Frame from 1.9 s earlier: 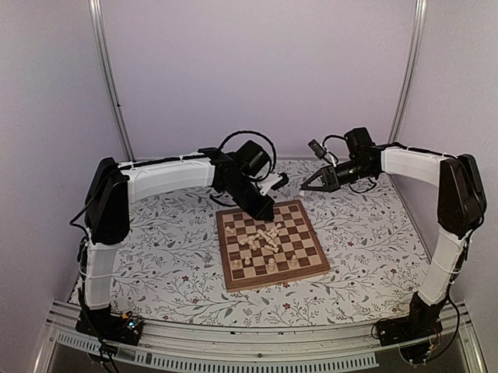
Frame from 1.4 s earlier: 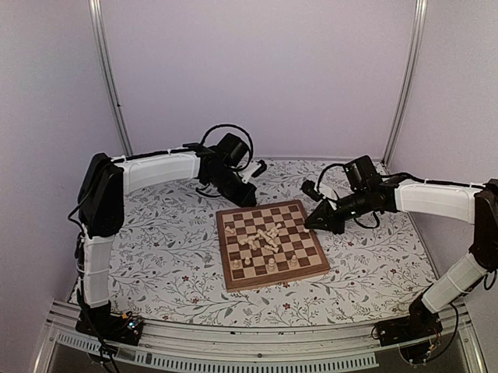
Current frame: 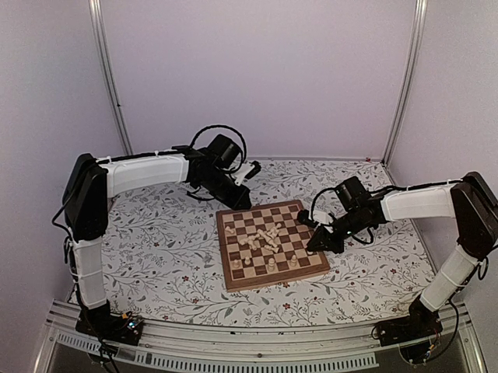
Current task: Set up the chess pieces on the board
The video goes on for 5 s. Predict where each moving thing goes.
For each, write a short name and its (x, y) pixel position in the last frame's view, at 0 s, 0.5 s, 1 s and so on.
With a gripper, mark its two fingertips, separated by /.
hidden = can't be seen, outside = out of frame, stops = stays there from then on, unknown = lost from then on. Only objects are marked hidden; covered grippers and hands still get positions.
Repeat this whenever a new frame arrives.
white pawn: (257, 243) (257, 243) (257, 243) (257, 243) hidden hidden hidden hidden (258, 260) stops
robot's left gripper: (247, 206)/(249, 207) (247, 206)/(249, 207) (261, 213)/(263, 214) (251, 215)/(253, 216) (255, 245)/(257, 247) (258, 253)/(260, 256) (256, 258)/(258, 260) (256, 260)/(258, 263) (256, 259)/(260, 265) (259, 224)/(265, 233) (223, 184)/(234, 190)
robot's right gripper: (309, 248)/(309, 245) (309, 251)/(310, 242) (303, 214)/(306, 202) (308, 220)/(311, 207) (331, 209)/(337, 196) (331, 208)/(337, 196) (331, 210)/(336, 198) (330, 210)/(336, 198) (330, 211)/(336, 198) (321, 215)/(325, 203) (284, 244)/(285, 235)

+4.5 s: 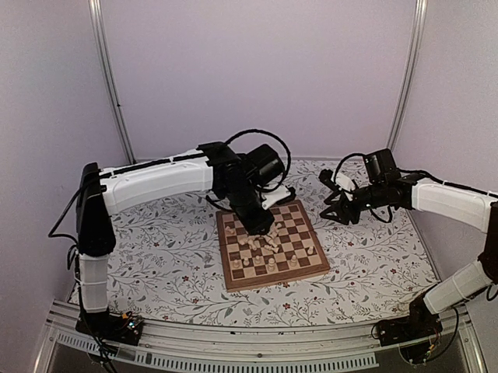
white bishop: (272, 249) (272, 249) (272, 249) (272, 249) (271, 249) (274, 234) (279, 204) (278, 200) stops
robot's left gripper: (259, 224)/(265, 233) (223, 184)/(234, 190) (223, 167)/(235, 172) (223, 167)/(235, 171) (223, 167)/(235, 171) (229, 173)/(241, 178) (257, 179)/(264, 183) (271, 197)/(276, 201) (273, 198)/(277, 201) (268, 194)/(274, 198) (271, 200)/(275, 204)
robot's right gripper: (321, 215)/(325, 203) (284, 244)/(285, 235) (277, 252)/(278, 243) (277, 255)/(279, 246) (274, 252)/(275, 244) (281, 239)/(282, 234) (283, 204)/(284, 202) (281, 201)/(282, 198) stops

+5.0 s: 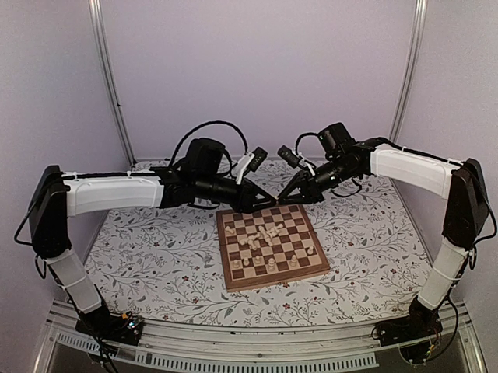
white bishop: (278, 200) (279, 200) (284, 200) (272, 229) hidden hidden hidden hidden hidden hidden hidden
robot's left gripper: (271, 200)/(276, 203) (274, 198)/(276, 199) (276, 198)/(277, 200) (270, 224)/(271, 227) (260, 254)/(262, 256) (278, 251)/(280, 254) (280, 250)/(282, 253) (249, 264)/(250, 267) (255, 268)/(256, 271) (259, 265)/(260, 268) (259, 263)/(262, 271)
robot's right gripper: (280, 201)/(280, 199) (280, 202)/(280, 200) (314, 195)/(315, 186) (337, 203)/(342, 192) (338, 202)/(342, 190) (337, 203)/(342, 191) (337, 204)/(342, 192) (337, 207)/(341, 195) stops

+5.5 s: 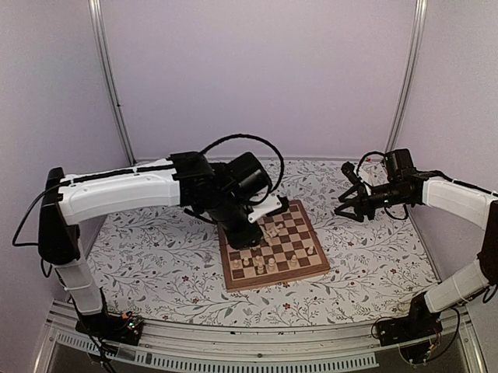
white pawn: hidden (230, 230) (230, 230) (230, 230) (230, 230) (230, 230) hidden hidden hidden (255, 183) (263, 189)
robot's left gripper: (249, 232)/(256, 244) (241, 191)/(248, 197) (232, 212)/(240, 217) (222, 221)/(229, 230) (231, 218)/(235, 226) (230, 227)/(234, 234) (225, 236)/(229, 242) (225, 234)/(228, 239) (224, 234)/(226, 237) (242, 190)/(244, 193) (265, 196)/(266, 198)
robot's right gripper: (336, 211)/(340, 200) (311, 199)/(314, 189) (289, 219)/(290, 209) (288, 219)/(289, 210) (290, 225)/(291, 215) (290, 227)/(291, 218) (291, 230)/(292, 221) (291, 229)/(292, 220) (291, 219)/(292, 210) (287, 181)/(288, 176) (276, 186)/(275, 186)

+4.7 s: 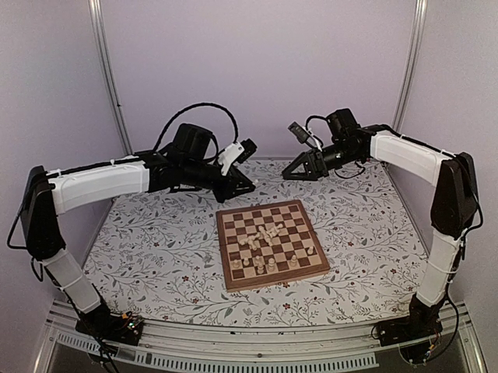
white pawn: (255, 183) (267, 192) (273, 197) (274, 197) (275, 199) (291, 211) (300, 231) (299, 243) (300, 248) (301, 252) (301, 253)
robot's left gripper: (252, 186)/(254, 189) (267, 196)/(269, 199) (269, 197)/(271, 200) (269, 196)/(270, 199) (265, 194)/(270, 201) (234, 184)/(244, 197) (218, 174)/(229, 185) stops
robot's right gripper: (284, 177)/(284, 175) (273, 190)/(272, 191) (272, 192)/(271, 193) (272, 193)/(271, 193) (272, 195)/(272, 195) (299, 208)/(299, 206) (301, 231)/(301, 228) (299, 245)/(299, 242) (299, 250)/(299, 247) (301, 252)/(301, 249) (300, 254)/(301, 250)

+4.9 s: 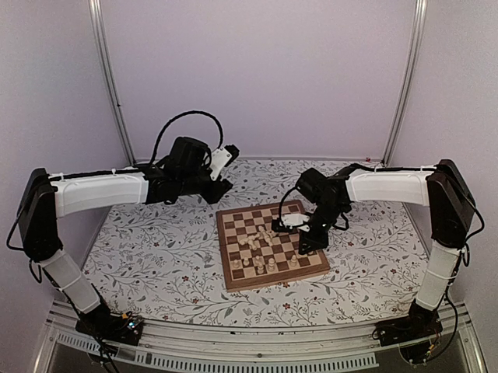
white chess piece: (244, 241) (244, 241) (244, 241) (244, 241) (244, 241) hidden hidden (245, 239) hidden (246, 238) (252, 210)
white chess piece: (252, 245) (252, 245) (252, 245) (252, 245) (252, 245) (253, 244) (254, 244) (254, 243) (255, 243) (250, 243) (256, 210)
robot's left gripper: (219, 175)/(231, 187) (220, 179)/(232, 190) (231, 202)/(238, 209) (238, 235)/(242, 240) (241, 240)/(244, 244) (245, 242)/(246, 244) (246, 239)/(249, 244) (245, 230)/(249, 237) (246, 240)/(250, 247) (244, 240)/(245, 243) (247, 213)/(249, 216)
robot's right gripper: (301, 253)/(301, 249) (300, 257)/(301, 248) (290, 226)/(292, 218) (289, 218)/(291, 211) (289, 218)/(291, 211) (289, 220)/(291, 213) (288, 220)/(291, 213) (289, 218)/(291, 210) (289, 218)/(291, 211) (287, 218)/(289, 211) (271, 200)/(272, 197)

